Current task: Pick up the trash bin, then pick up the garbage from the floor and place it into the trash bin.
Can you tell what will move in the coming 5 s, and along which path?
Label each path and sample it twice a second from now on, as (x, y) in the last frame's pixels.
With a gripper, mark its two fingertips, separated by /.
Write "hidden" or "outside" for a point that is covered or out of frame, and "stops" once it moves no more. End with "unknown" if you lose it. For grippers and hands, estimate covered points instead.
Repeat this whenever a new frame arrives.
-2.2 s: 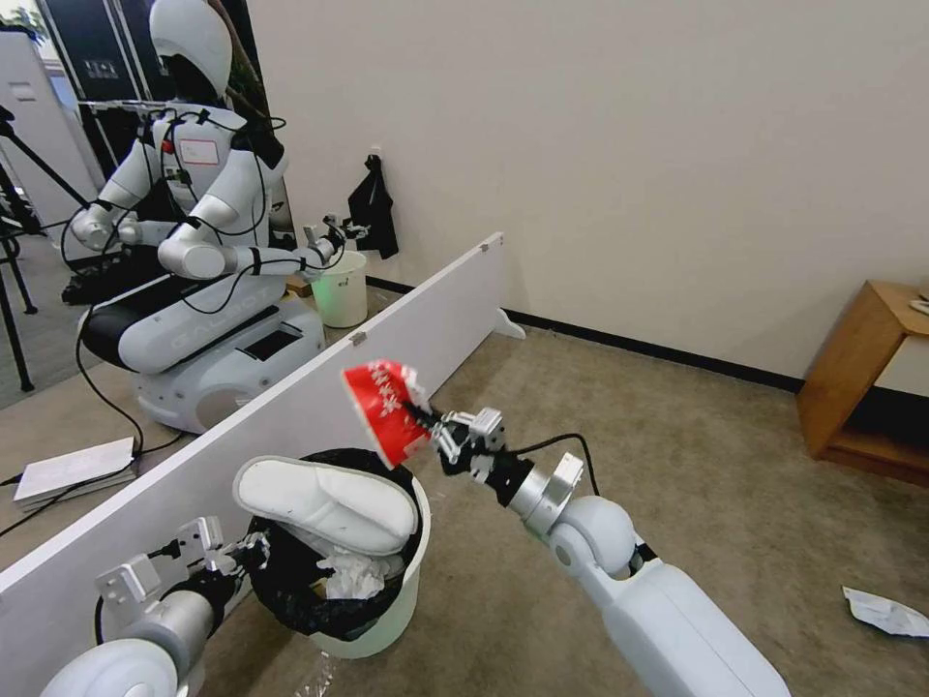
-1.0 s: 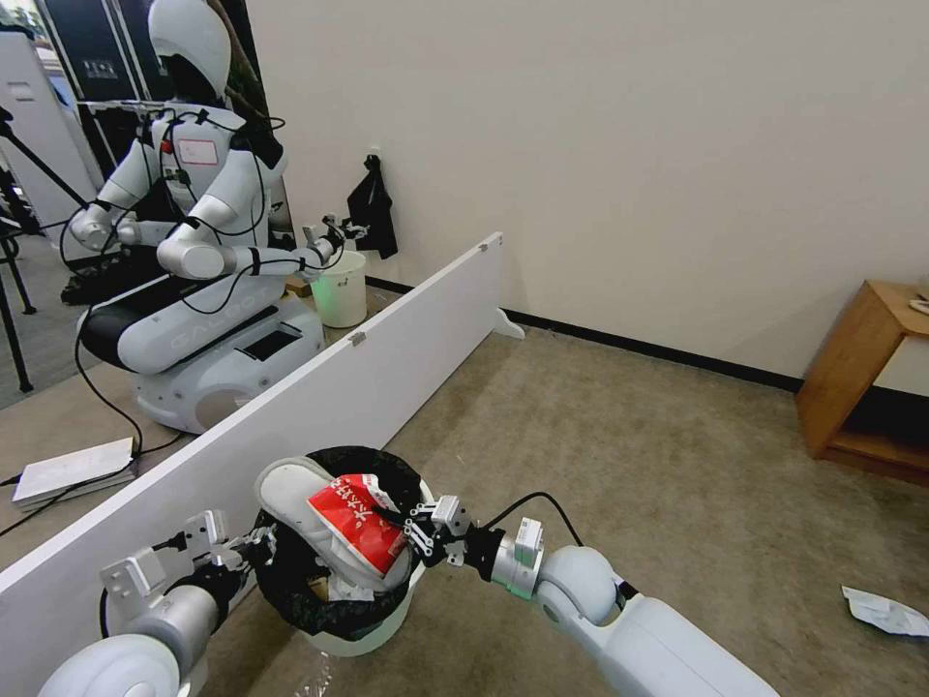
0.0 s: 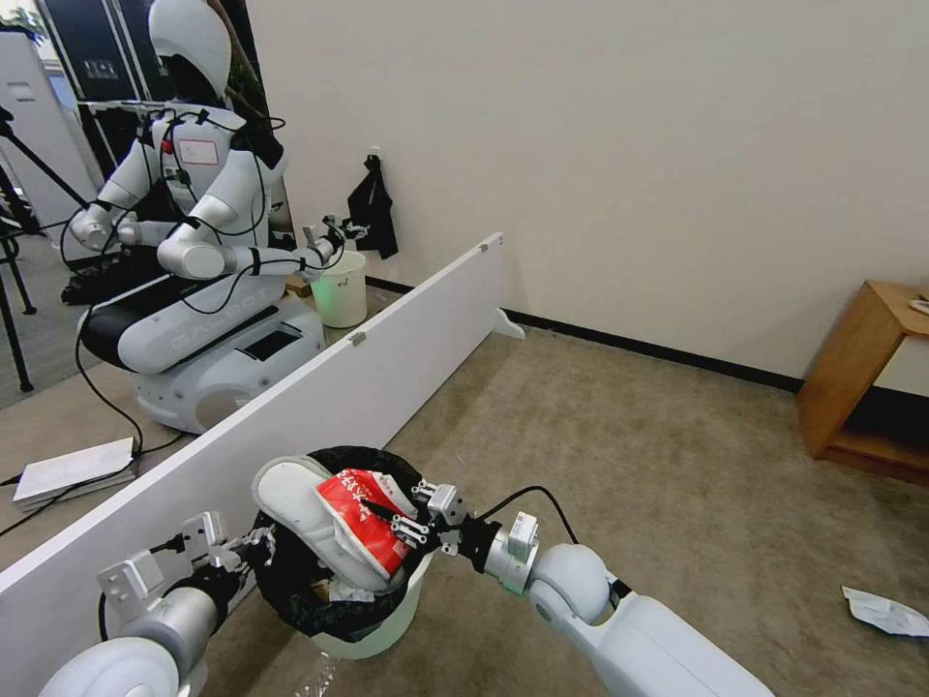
pale green trash bin with black liner: (343, 552) (337, 554) (332, 557) (335, 555) (338, 551) (340, 545) (343, 535) stops
red and white packet: (367, 518) (370, 501) (374, 486) (373, 500) (372, 510) (374, 506) (377, 500) stops
crumpled white wrapper: (888, 614) (888, 614) (888, 614) (888, 614) (888, 614) (888, 614) (888, 614) hidden hidden hidden (658, 491)
robot's right gripper: (383, 483)/(367, 506) (400, 468)/(364, 518) (401, 459)/(362, 512) (411, 467)/(373, 520) (425, 485)/(388, 539) (458, 410)/(416, 454) (621, 376)/(561, 381) (677, 376)/(614, 376) (676, 374)/(613, 373) (670, 373)/(607, 372) (661, 368)/(600, 370)

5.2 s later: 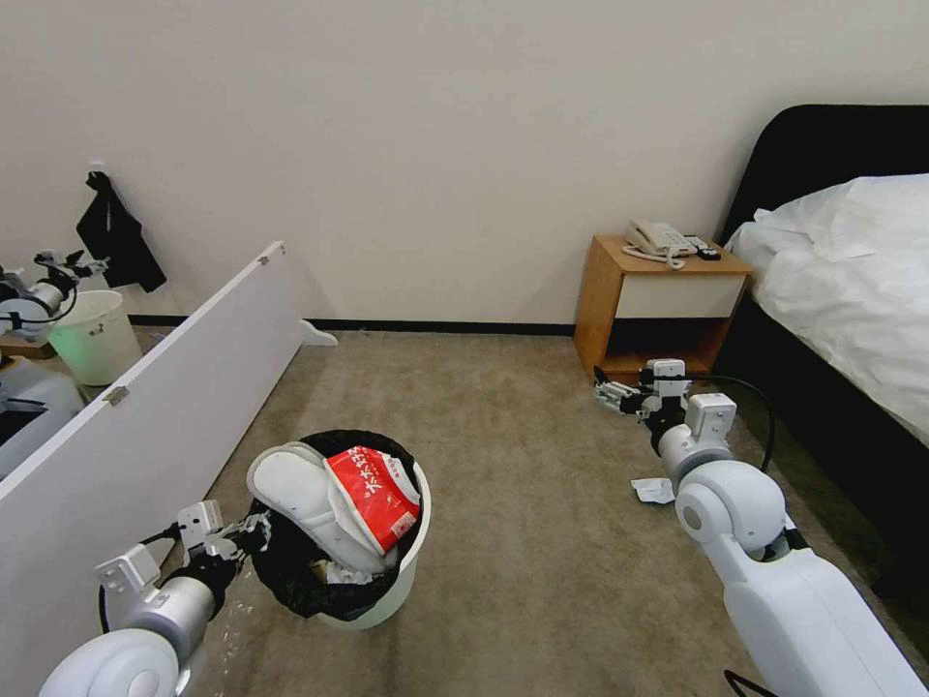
crumpled white wrapper: (658, 491) (654, 490) (631, 481) (620, 477) (624, 489) (642, 533) (656, 570) stops
robot's right gripper: (658, 367)/(597, 369) (654, 369)/(593, 372) (650, 367)/(589, 370) (650, 365)/(589, 368) (644, 368)/(584, 372) (643, 362)/(583, 367) (644, 358)/(584, 363) (655, 368)/(595, 374) (707, 419)/(645, 426) (736, 471)/(676, 472) (701, 520)/(648, 515)

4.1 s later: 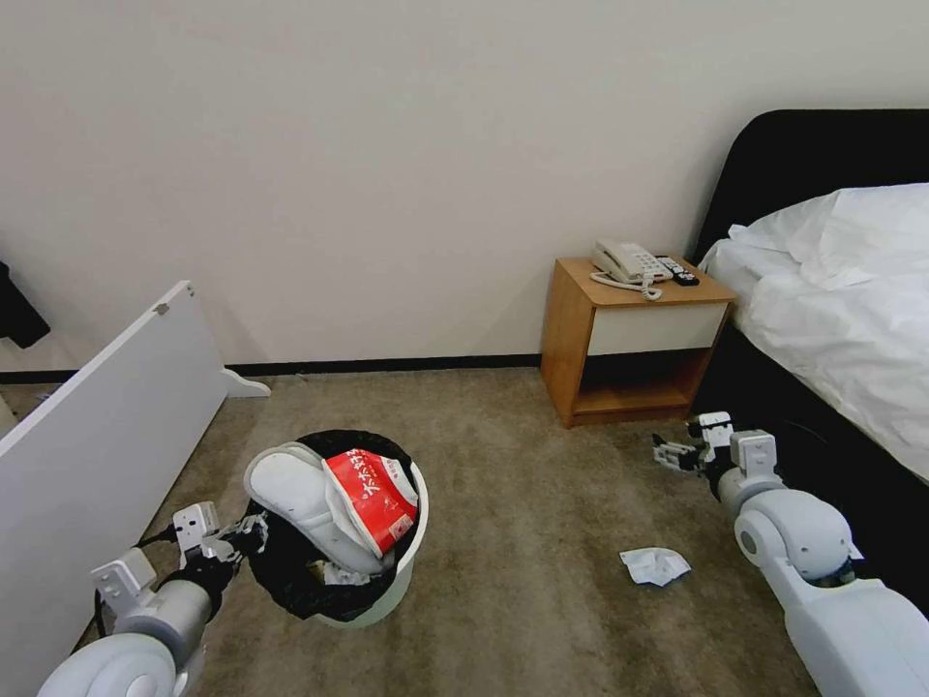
robot's right gripper: (717, 431)/(656, 437) (740, 484)/(681, 483) (680, 524)/(629, 518) (661, 538)/(613, 530) (681, 541)/(633, 532) (695, 553)/(645, 545) stops

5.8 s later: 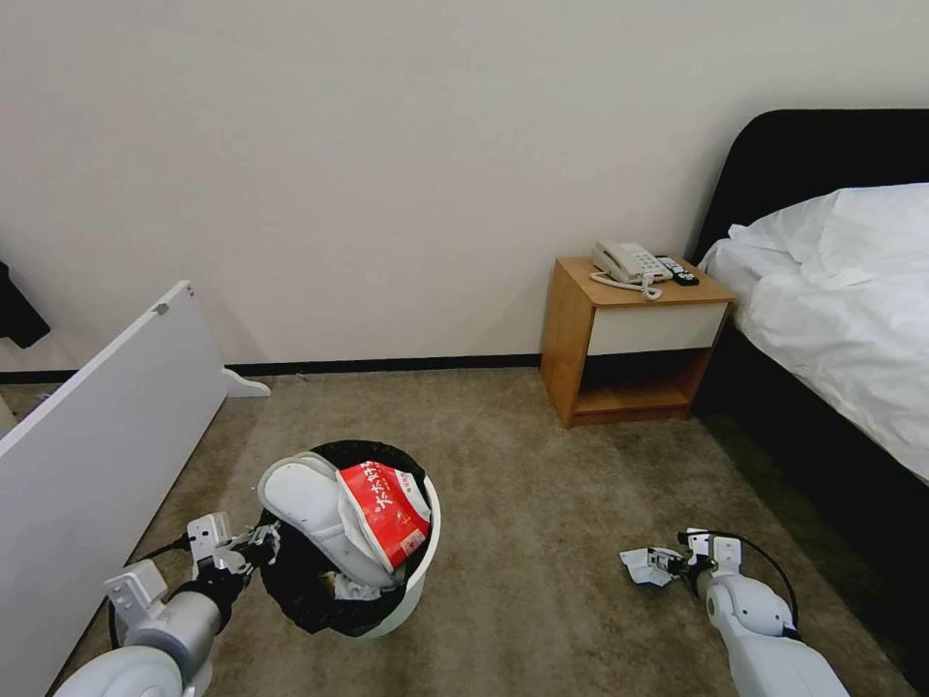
robot's right gripper: (701, 559)/(651, 552) (692, 560)/(643, 553) (689, 559)/(640, 553) (684, 560)/(640, 555) (676, 564)/(658, 562) (670, 564)/(670, 564) (668, 565)/(650, 563) (676, 562)/(634, 556) (678, 562)/(631, 556) (669, 555)/(623, 549) (674, 564)/(627, 556)

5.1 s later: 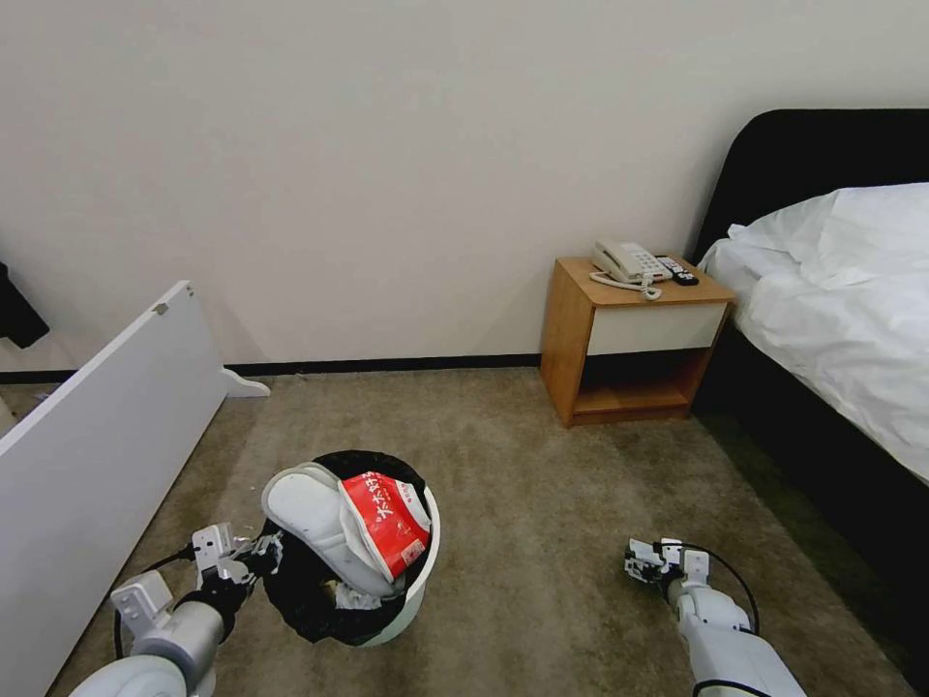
pale green trash bin with black liner: (351, 547) (351, 549) (352, 549) (356, 552) (357, 559) (359, 569) (373, 587) (377, 601) (384, 602) (391, 599) (399, 596)
red and white packet: (388, 520) (386, 521) (387, 522) (391, 525) (393, 530) (396, 538) (408, 555) (412, 574) (420, 576) (429, 574) (438, 571)
crumpled white wrapper: (652, 559) (655, 557) (660, 545) (647, 497) (580, 425) (518, 450) (480, 499) (446, 518) (430, 523) (417, 526) (405, 529)
white slipper: (334, 529) (332, 529) (333, 529) (337, 533) (338, 538) (342, 545) (354, 560) (359, 575) (367, 576) (377, 573) (386, 570)
robot's left gripper: (284, 524)/(286, 523) (283, 524)/(285, 523) (283, 524)/(285, 523) (288, 527)/(291, 526) (289, 530)/(292, 529) (292, 532)/(295, 531) (309, 543)/(312, 542) (314, 556)/(317, 556) (322, 556)/(325, 555) (333, 536)/(335, 536) (341, 544)/(344, 544)
robot's right gripper: (674, 565)/(630, 557) (663, 561)/(643, 558) (658, 555)/(658, 555) (659, 499)/(659, 499) (598, 406)/(598, 406) (507, 458)/(507, 458) (478, 511)/(478, 511) (446, 521)/(446, 521) (422, 539)/(421, 539) (424, 553)/(424, 554) (401, 547)/(401, 548)

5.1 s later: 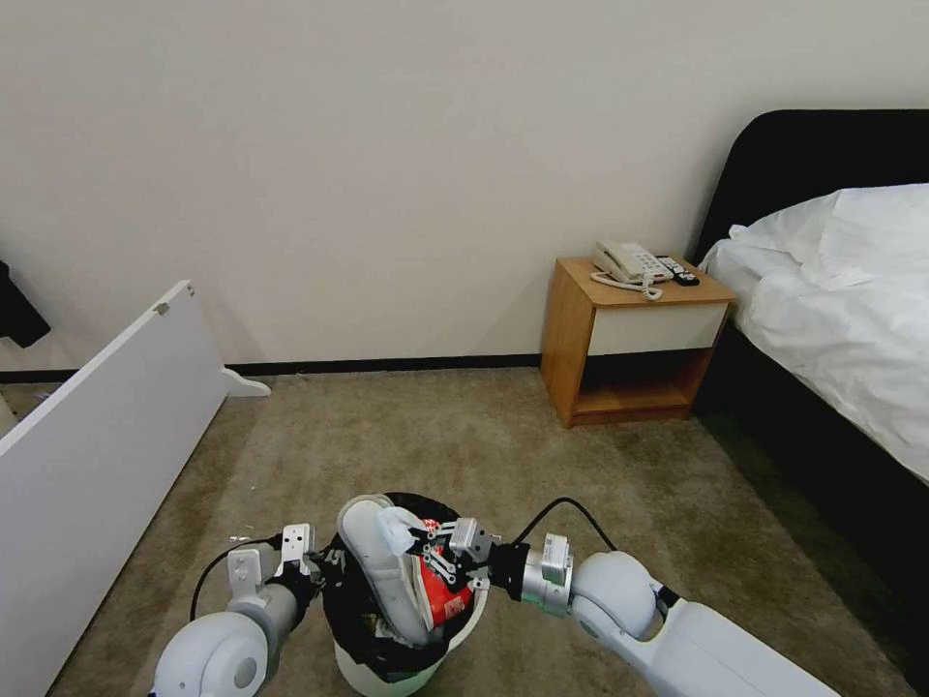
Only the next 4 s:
pale green trash bin with black liner: (401, 595) (396, 590) (388, 575) (379, 562) (365, 545) (350, 526) (340, 511) (343, 504) (350, 505)
red and white packet: (440, 571) (434, 567) (422, 552) (411, 537) (397, 519) (381, 500) (371, 484) (375, 480) (382, 481)
crumpled white wrapper: (402, 530) (411, 528) (429, 538) (426, 532) (414, 515) (401, 495) (393, 481) (397, 477) (404, 479)
white slipper: (388, 569) (381, 565) (371, 549) (363, 537) (347, 520) (330, 503) (318, 489) (319, 484) (325, 485)
robot's left gripper: (341, 547)/(343, 547) (338, 542)/(341, 542) (329, 530)/(331, 529) (320, 518)/(323, 518) (308, 516)/(311, 516) (280, 498)/(283, 497) (267, 477)/(270, 476) (271, 475)/(274, 474) (279, 480)/(282, 479)
robot's right gripper: (397, 549)/(396, 550) (409, 515)/(391, 551) (433, 504)/(398, 562) (421, 513)/(385, 574) (439, 451)/(397, 505) (538, 344)/(487, 384) (710, 360)/(642, 377) (786, 401)/(709, 409) (798, 422)/(718, 428)

